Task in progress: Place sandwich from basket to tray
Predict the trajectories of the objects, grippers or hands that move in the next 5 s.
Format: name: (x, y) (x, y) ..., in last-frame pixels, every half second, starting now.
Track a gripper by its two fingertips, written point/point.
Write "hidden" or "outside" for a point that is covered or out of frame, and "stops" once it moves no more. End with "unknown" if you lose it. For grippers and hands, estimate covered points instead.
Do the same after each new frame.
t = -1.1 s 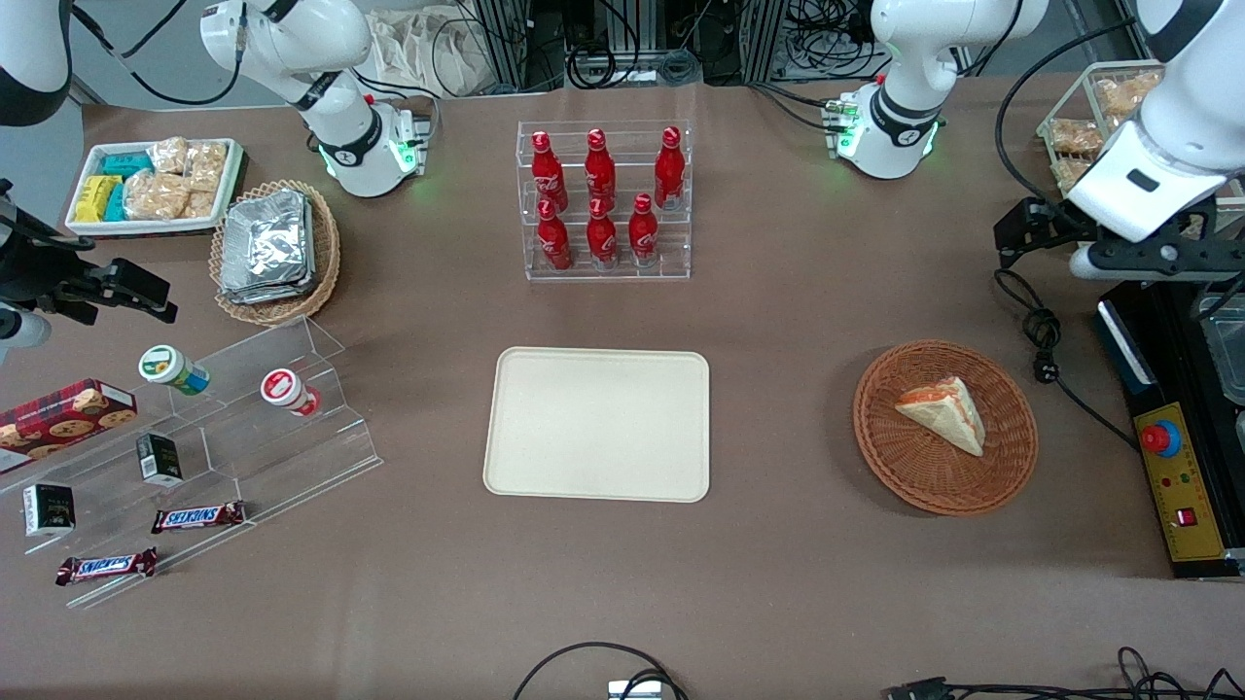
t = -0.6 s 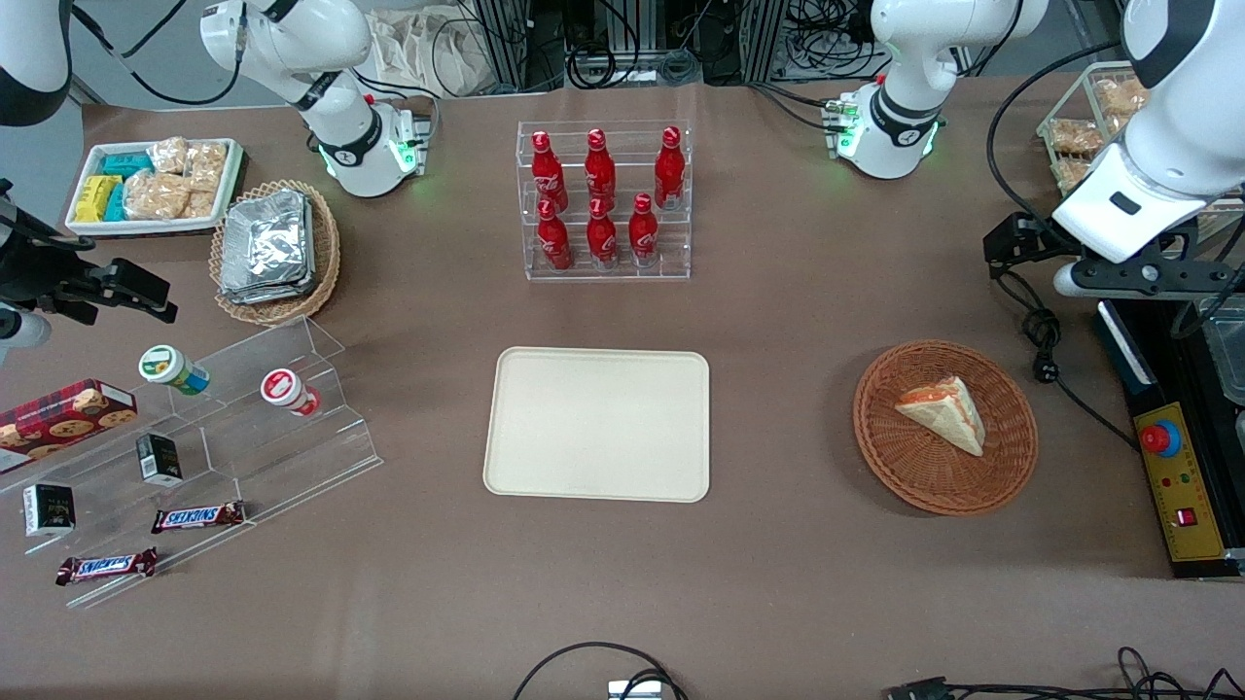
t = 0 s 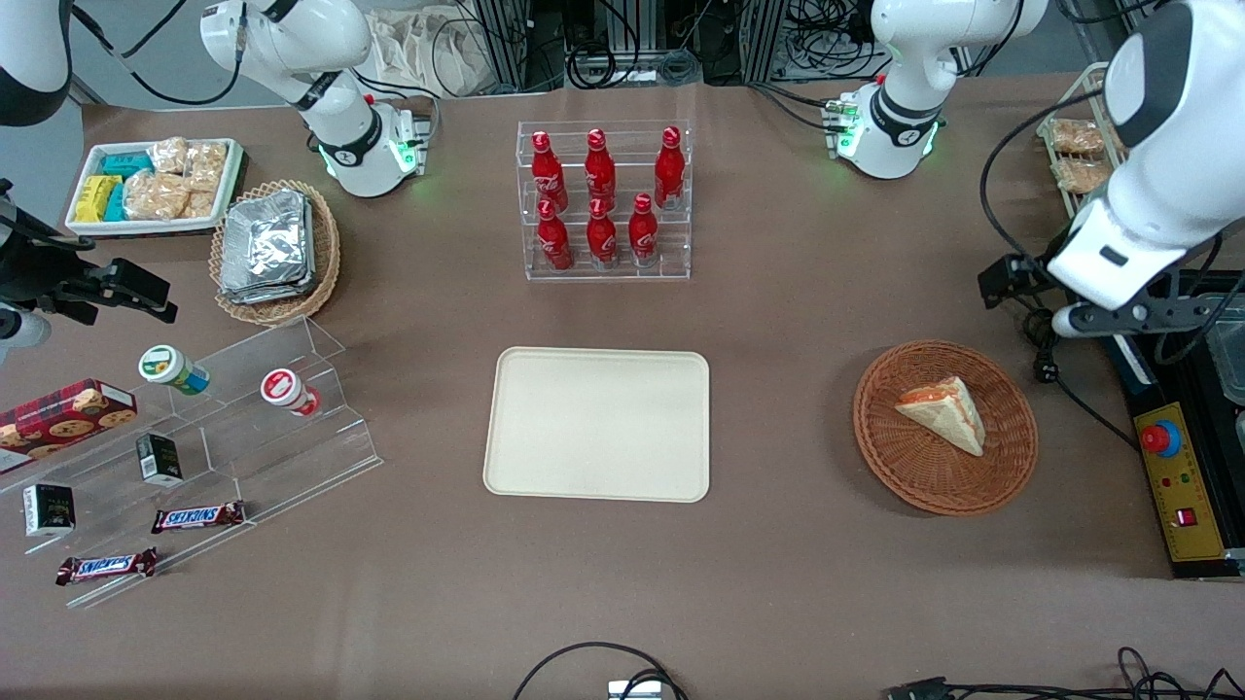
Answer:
triangular sandwich: (945, 412) (945, 412) (945, 412) (945, 412) (945, 412) (964, 390) (969, 361) (901, 355) (809, 377) (752, 402) (694, 427)
gripper: (991, 301)/(1066, 295) (971, 392)/(1015, 355) (958, 425)/(983, 383) (947, 424)/(971, 382) (933, 423)/(954, 383) (947, 403)/(956, 386) (981, 338)/(992, 330) (902, 313)/(917, 310) (783, 338)/(797, 337) (701, 379)/(713, 379) (692, 412)/(702, 412)

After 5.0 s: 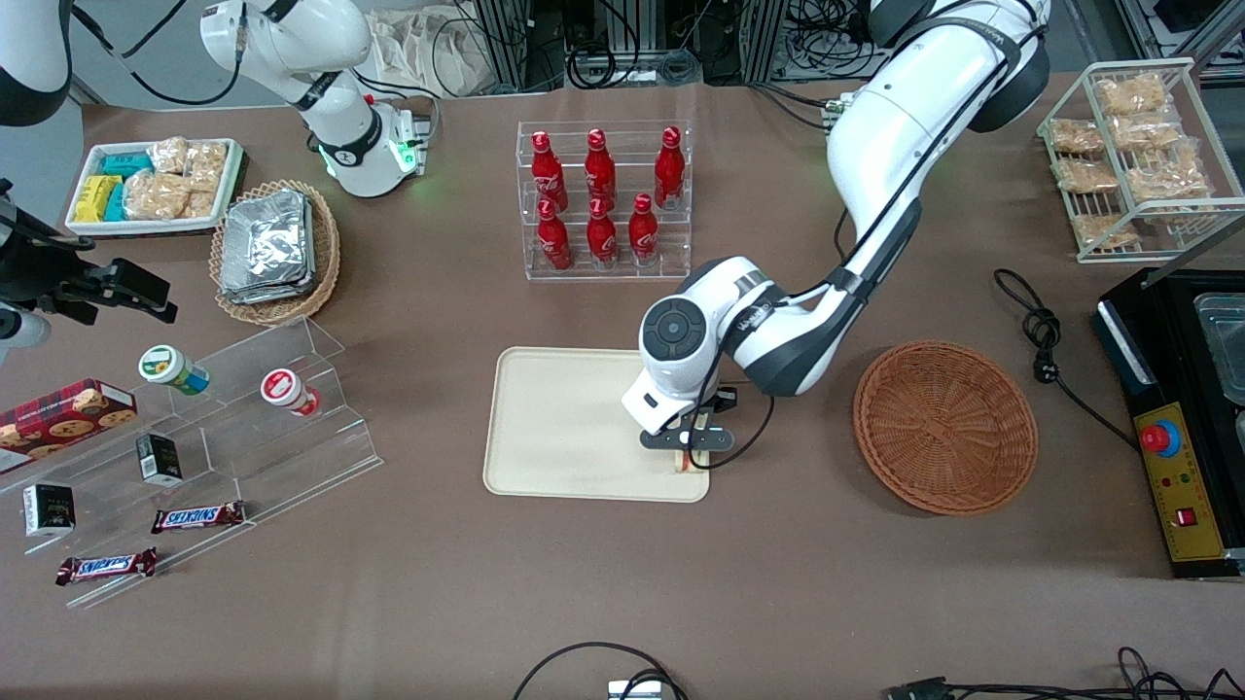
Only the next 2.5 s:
gripper: (690, 412)/(701, 412) (687, 409)/(697, 409) (675, 411)/(710, 411) (677, 414)/(733, 411) (760, 398)/(826, 389) (909, 346)/(982, 339)

